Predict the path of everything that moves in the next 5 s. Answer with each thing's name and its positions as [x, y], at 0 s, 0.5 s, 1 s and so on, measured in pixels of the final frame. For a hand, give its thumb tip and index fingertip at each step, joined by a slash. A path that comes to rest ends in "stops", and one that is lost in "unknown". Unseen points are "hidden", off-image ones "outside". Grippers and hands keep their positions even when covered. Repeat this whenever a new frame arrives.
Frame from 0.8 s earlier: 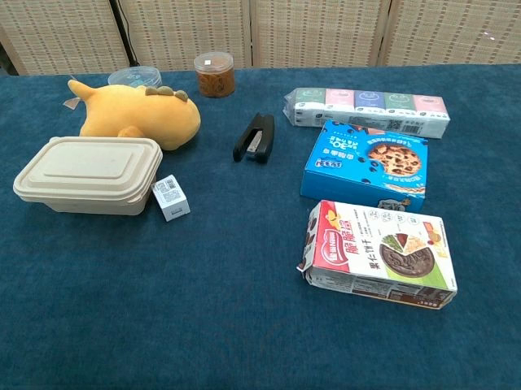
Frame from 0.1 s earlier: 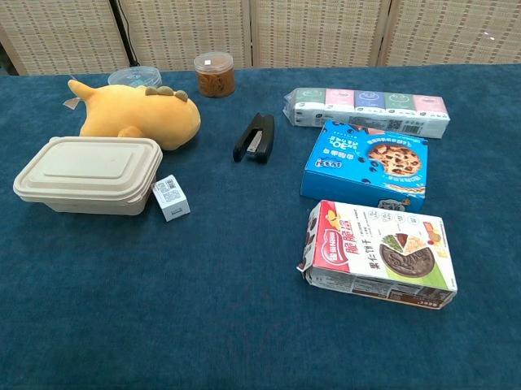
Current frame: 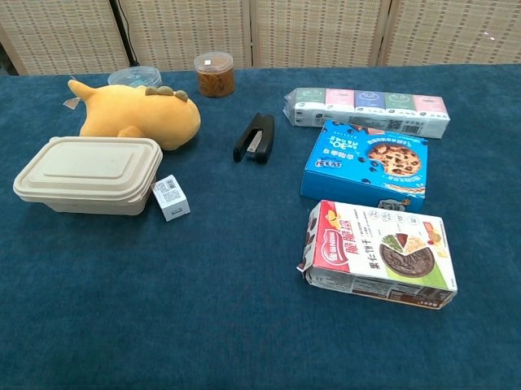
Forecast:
yellow plush dinosaur: [139, 116] [139, 116] [139, 116] [139, 116] [139, 117] [137, 116] [129, 112] [123, 109] [133, 114] [138, 118] [136, 117]
left robot hand: outside outside [169, 70]/[161, 37] [206, 92]/[192, 61] [200, 101]/[186, 72] [188, 103]/[175, 78] [160, 102]/[148, 78] [145, 93]/[134, 71] [195, 91]/[190, 61] [220, 98]/[216, 65] [198, 108]/[191, 79]

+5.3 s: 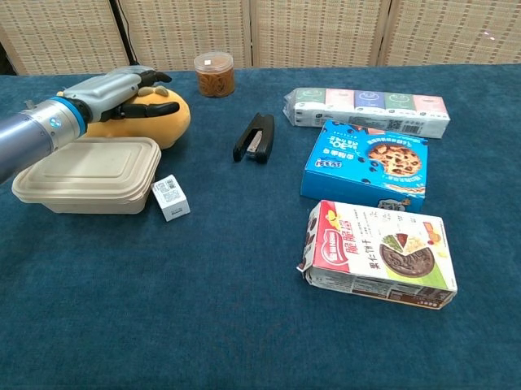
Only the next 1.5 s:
left robot hand: [177, 106]/[169, 80] [152, 98]/[144, 73] [138, 85]/[130, 61] [129, 56]/[126, 30]

